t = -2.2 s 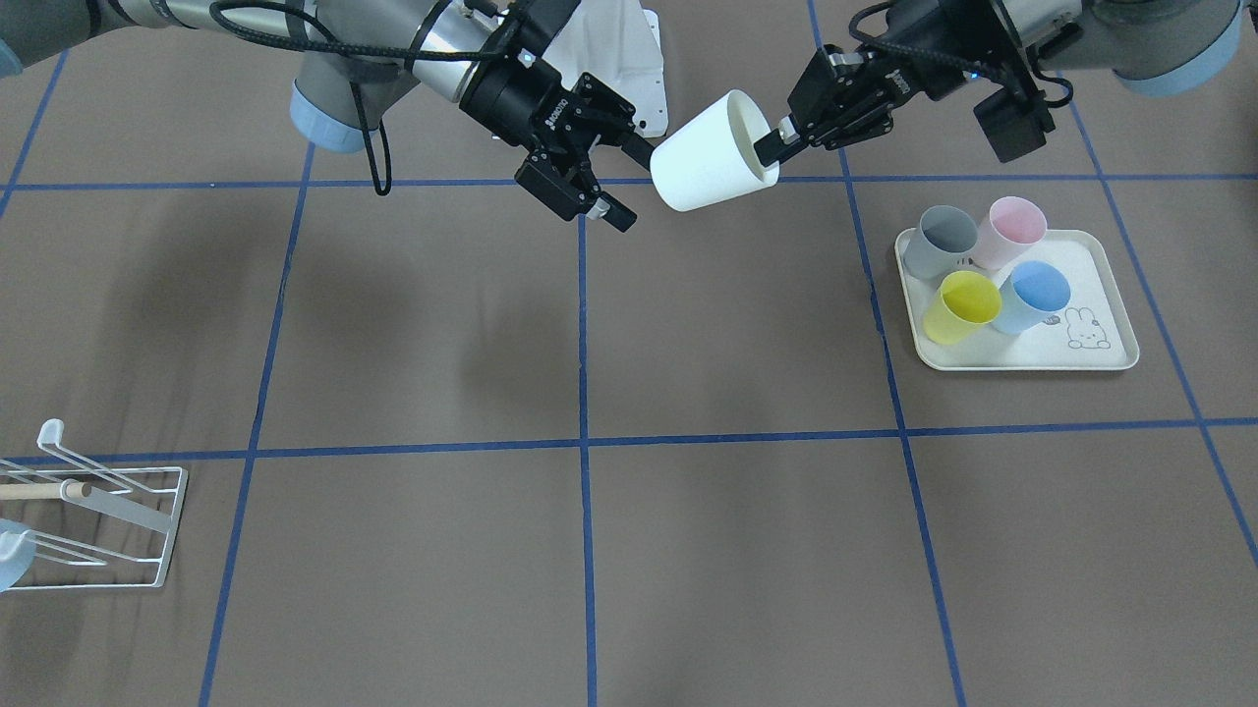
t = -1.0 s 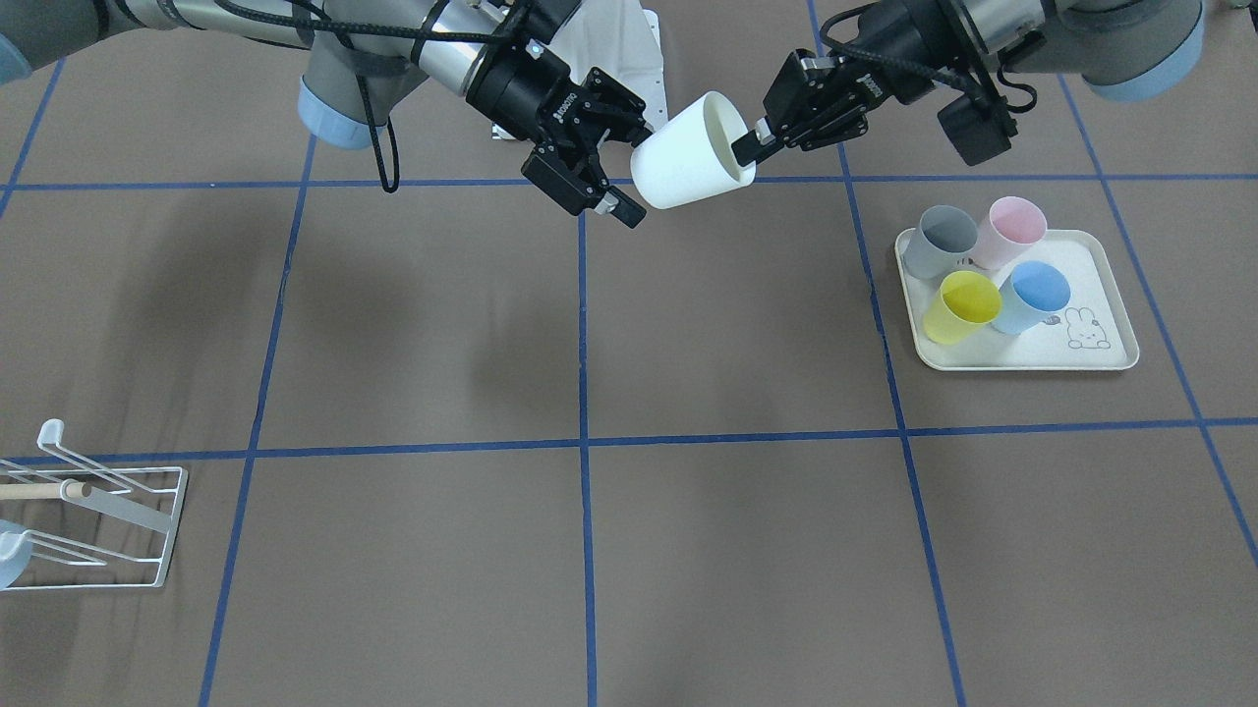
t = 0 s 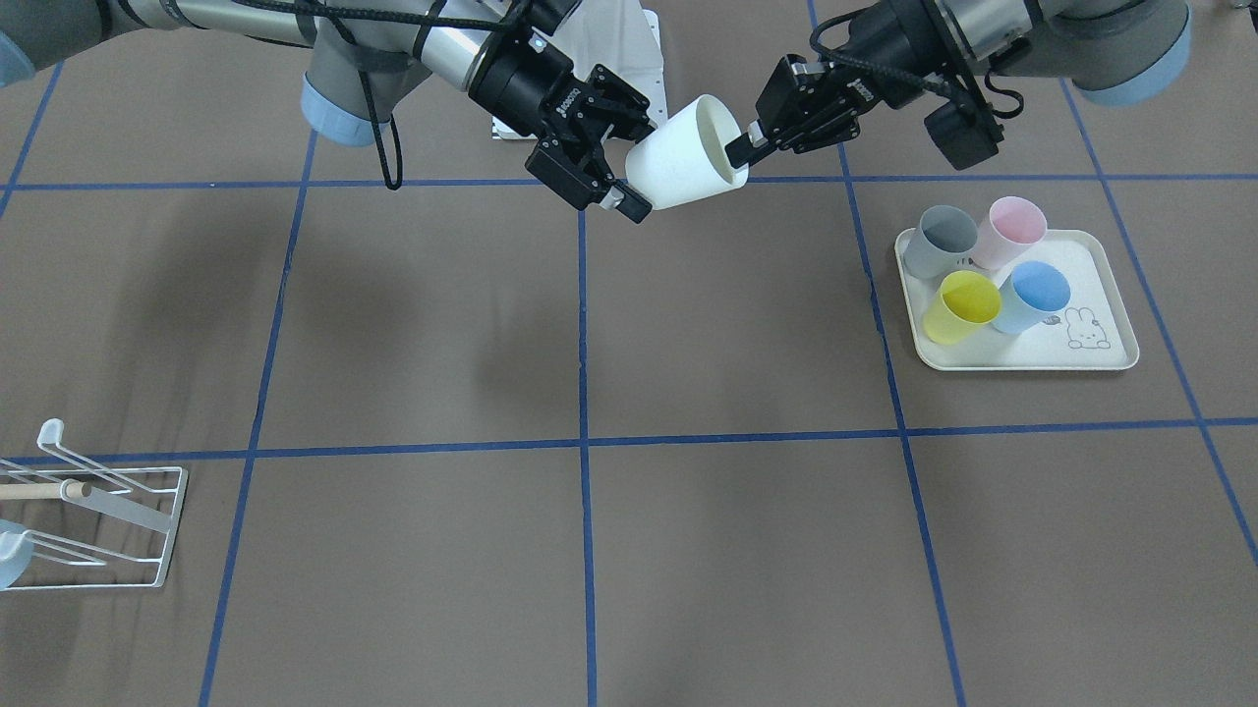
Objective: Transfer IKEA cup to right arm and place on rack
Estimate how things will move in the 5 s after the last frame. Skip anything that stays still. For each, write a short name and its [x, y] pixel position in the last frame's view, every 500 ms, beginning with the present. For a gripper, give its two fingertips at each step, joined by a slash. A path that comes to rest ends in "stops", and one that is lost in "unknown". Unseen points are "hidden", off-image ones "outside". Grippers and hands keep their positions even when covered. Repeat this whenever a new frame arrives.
white cup: [686, 155] [684, 155] [682, 155] [672, 167] [626, 224] [540, 273] [337, 297] [135, 321] [26, 334] hidden hidden
robot's left gripper: [734, 159]/[733, 158] [731, 162]/[730, 161] [730, 160]/[729, 159] [732, 162]/[730, 160] [805, 183]/[766, 158] [970, 243]/[922, 215] [1130, 251]/[1071, 226] [1170, 257]/[1105, 232] stops
robot's right gripper: [673, 160]/[646, 212] [676, 160]/[652, 209] [677, 168]/[657, 209] [674, 174]/[655, 212] [654, 206]/[632, 245] [546, 277]/[516, 314] [330, 298]/[290, 330] [100, 319]/[56, 351] outside outside outside

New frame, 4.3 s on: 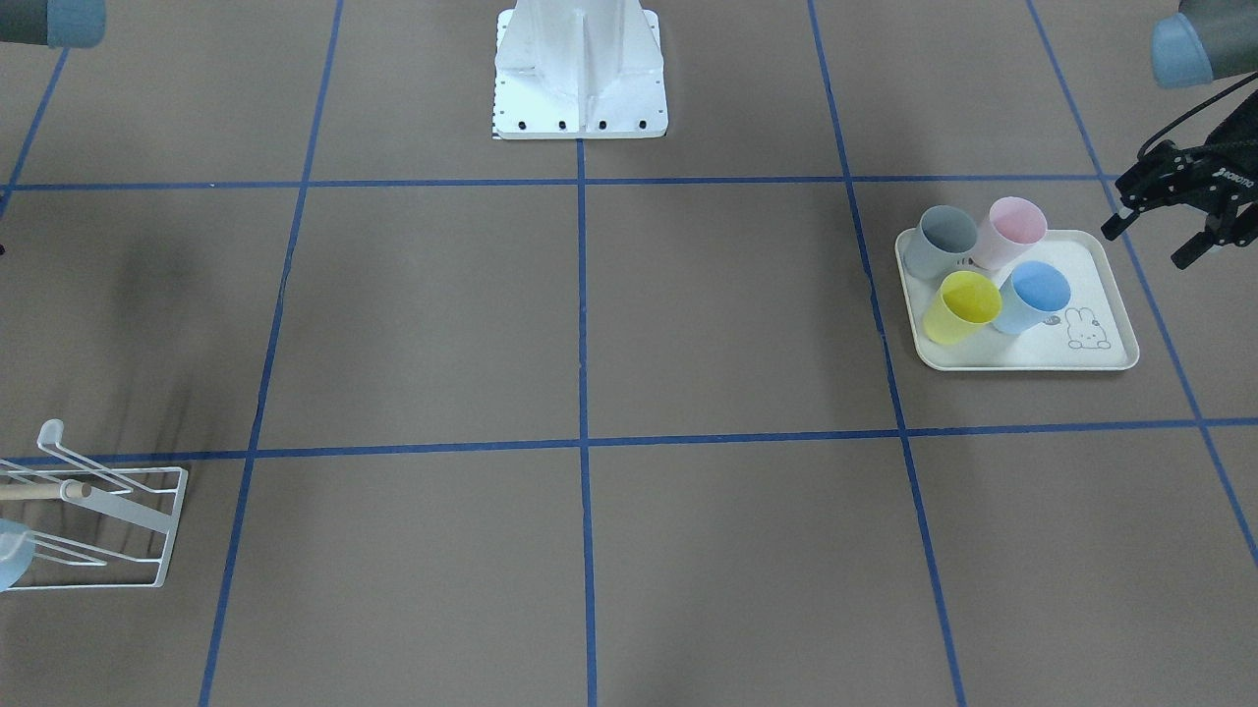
white cup: hidden hidden hidden [3, 430] [10, 438] [18, 445] stops
robot's left gripper: [1174, 263]/[1108, 236] [1174, 263]/[1108, 236] [1174, 263]/[1108, 236] [1174, 263]/[1109, 236] [1173, 263]/[1108, 236] [1173, 263]/[1108, 236] [1173, 262]/[1108, 236] [1174, 261]/[1108, 235] [1179, 260]/[1112, 234] [1195, 265]/[1126, 246] [1164, 273]/[1097, 260]
robot's right gripper: outside outside outside outside outside outside outside outside/[10, 471] [98, 382]/[91, 424] [258, 336]/[182, 371] [378, 292]/[300, 335]

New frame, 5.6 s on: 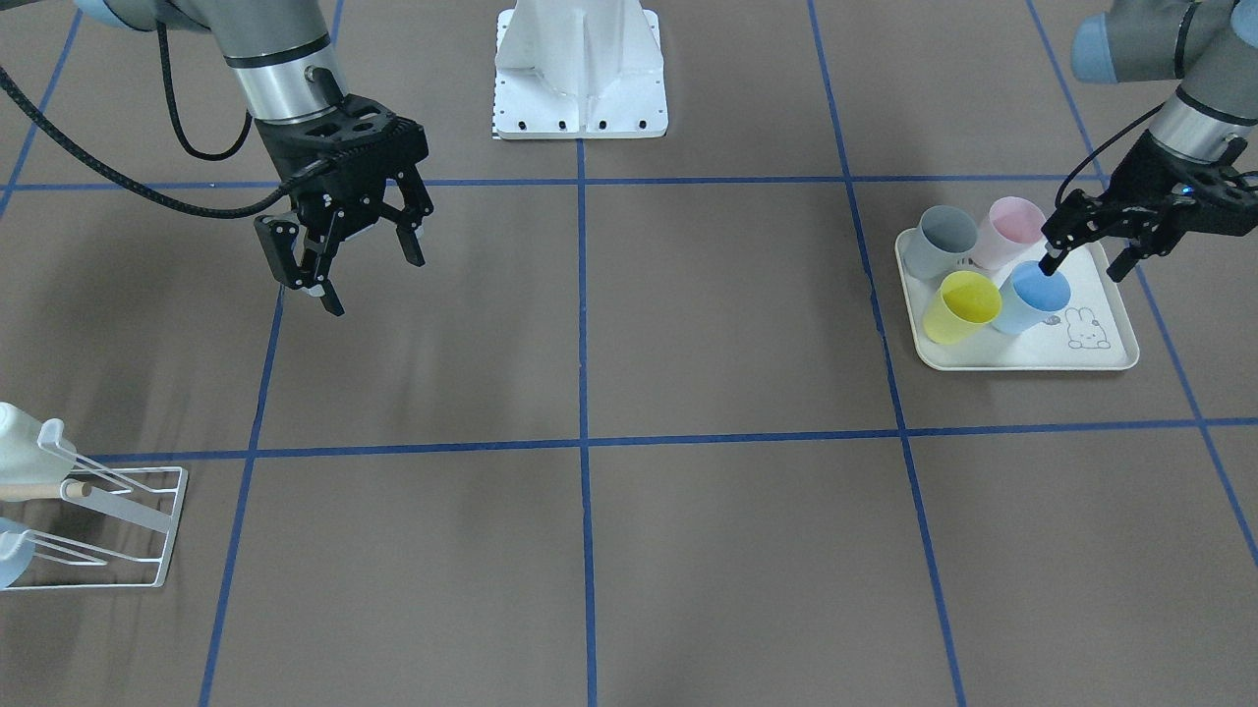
light blue cup: [1032, 297] [1032, 297] [1032, 297] [1032, 297] [1032, 297] [1047, 296] [1062, 291] [1051, 263] [980, 238] [838, 217] [695, 195]
robot's left gripper: [1110, 278]/[1046, 271] [1090, 284]/[1043, 282] [1086, 281]/[1057, 280] [1080, 284]/[1058, 284] [1070, 289]/[1053, 288] [1061, 289]/[1060, 289] [1115, 283]/[1114, 283] [1129, 257]/[1128, 257] [1064, 221]/[1064, 220] [899, 192]/[898, 192] [724, 185]/[723, 185]
robot's right gripper: [413, 266]/[340, 311] [414, 266]/[341, 311] [414, 268]/[341, 312] [413, 269]/[341, 312] [413, 268]/[342, 312] [413, 268]/[341, 312] [426, 265]/[356, 310] [475, 284]/[413, 336] [519, 287]/[468, 345] [546, 266]/[507, 324] [576, 231]/[543, 289]

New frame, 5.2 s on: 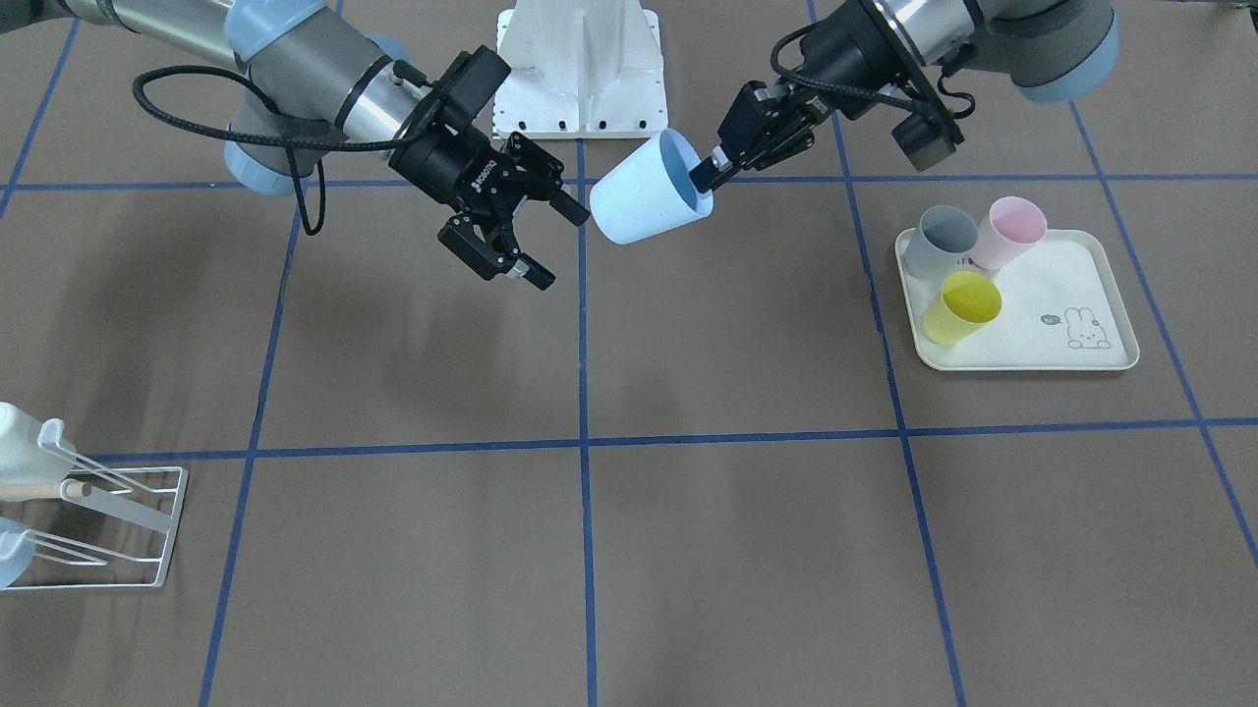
light blue cup: [649, 189] [624, 194] [619, 193] [617, 192] [616, 192] [615, 192] [615, 192] [615, 193] [594, 224] [574, 254] [467, 294]
robot's left gripper: [701, 184]/[700, 184] [670, 191]/[669, 191] [664, 190]/[663, 189] [663, 190]/[662, 189] [662, 189]/[661, 189] [661, 189]/[660, 189] [661, 189]/[660, 189] [661, 190]/[659, 190] [675, 194]/[652, 185] [739, 210]/[697, 192] [877, 266]/[829, 256]
robot's right gripper: [583, 223]/[551, 282] [599, 205]/[570, 262] [604, 196]/[576, 252] [605, 196]/[578, 250] [604, 201]/[578, 251] [604, 200]/[579, 250] [605, 201]/[580, 250] [606, 207]/[586, 248] [603, 213]/[585, 250] [585, 237]/[563, 274] [489, 306]/[453, 344]

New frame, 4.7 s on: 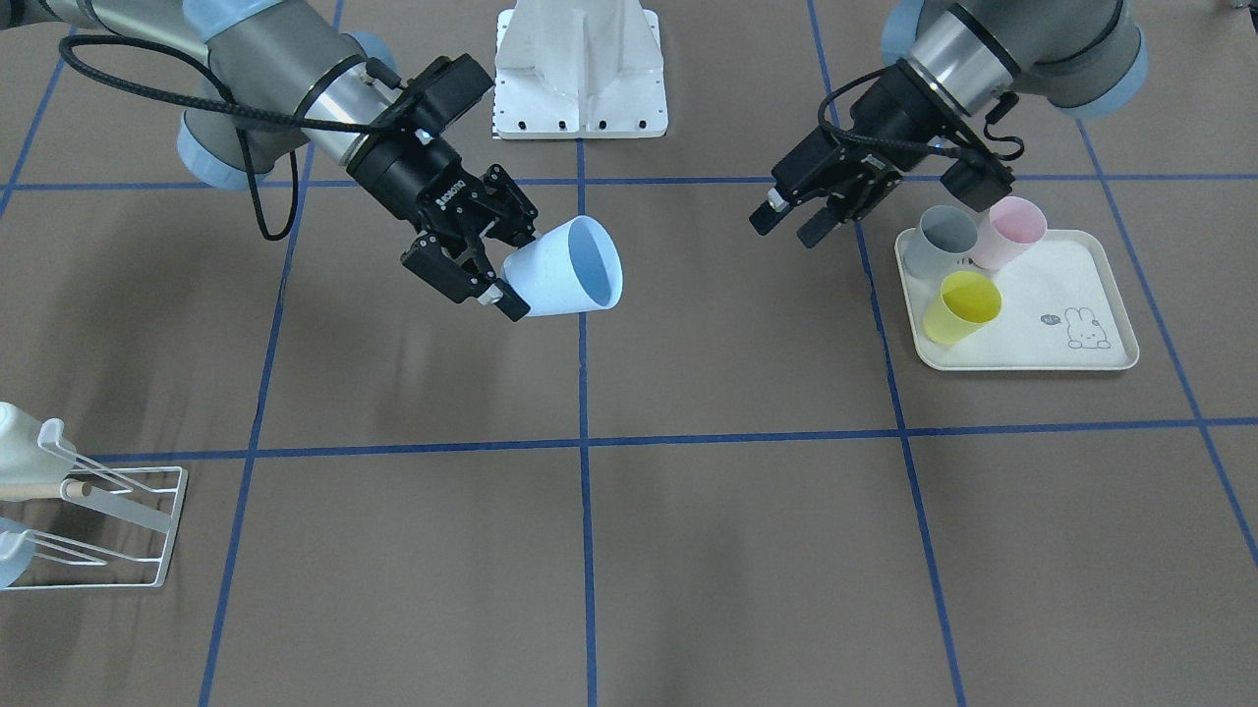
light blue cup: [564, 269] [373, 318] [244, 352] hidden hidden hidden hidden hidden hidden hidden hidden
robot's left gripper: [800, 239]/[757, 225] [955, 276]/[903, 267] [1105, 259]/[1046, 246] [1149, 246]/[1088, 230] stops
robot's right gripper: [552, 273]/[525, 311] [401, 320]/[358, 357] [156, 346]/[104, 379] outside outside outside outside outside outside outside outside

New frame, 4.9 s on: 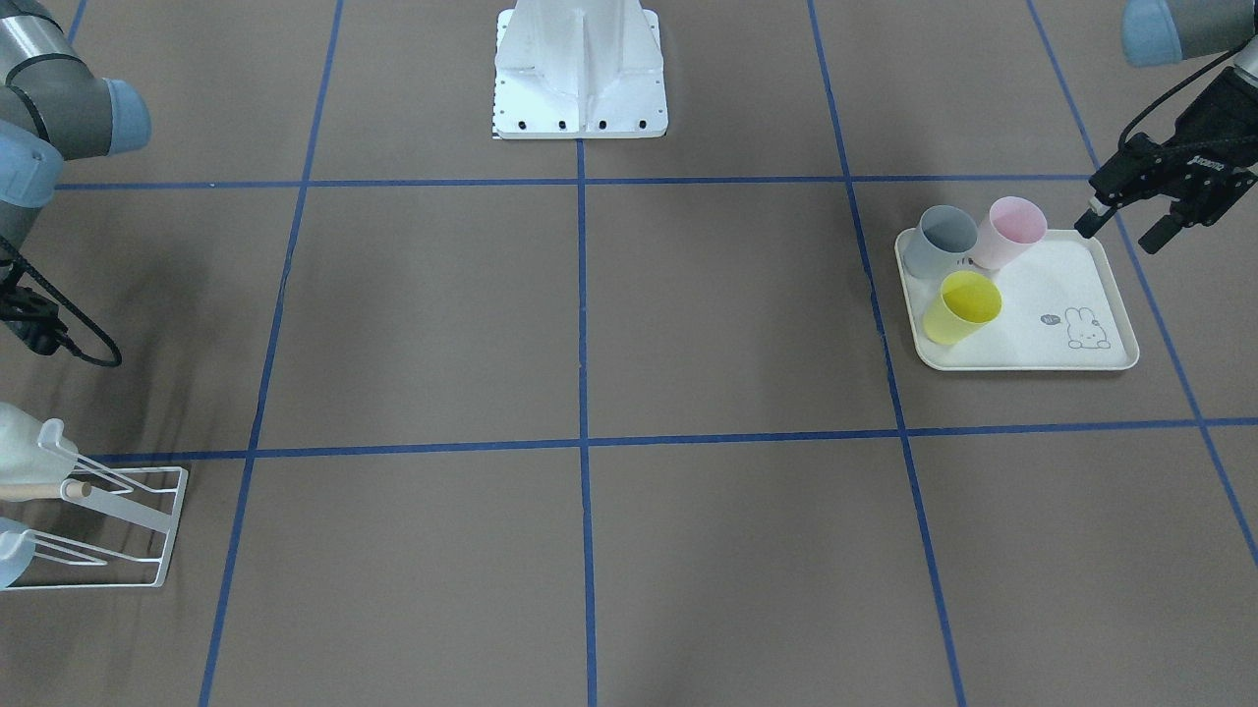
robot's left gripper: [1143, 249]/[1083, 234] [1143, 249]/[1083, 234] [1144, 249]/[1083, 233] [1143, 248]/[1083, 233] [1144, 249]/[1083, 233] [1123, 266]/[1059, 255] [1076, 302]/[1011, 297] [1032, 318]/[969, 314] [1027, 314]/[972, 310] [1019, 303]/[978, 299] [998, 302]/[982, 300]
robot's right gripper: outside outside outside outside [148, 351]/[79, 392] [263, 305]/[180, 356] [348, 266]/[282, 326] [383, 253]/[321, 315] [390, 251]/[330, 314] stops

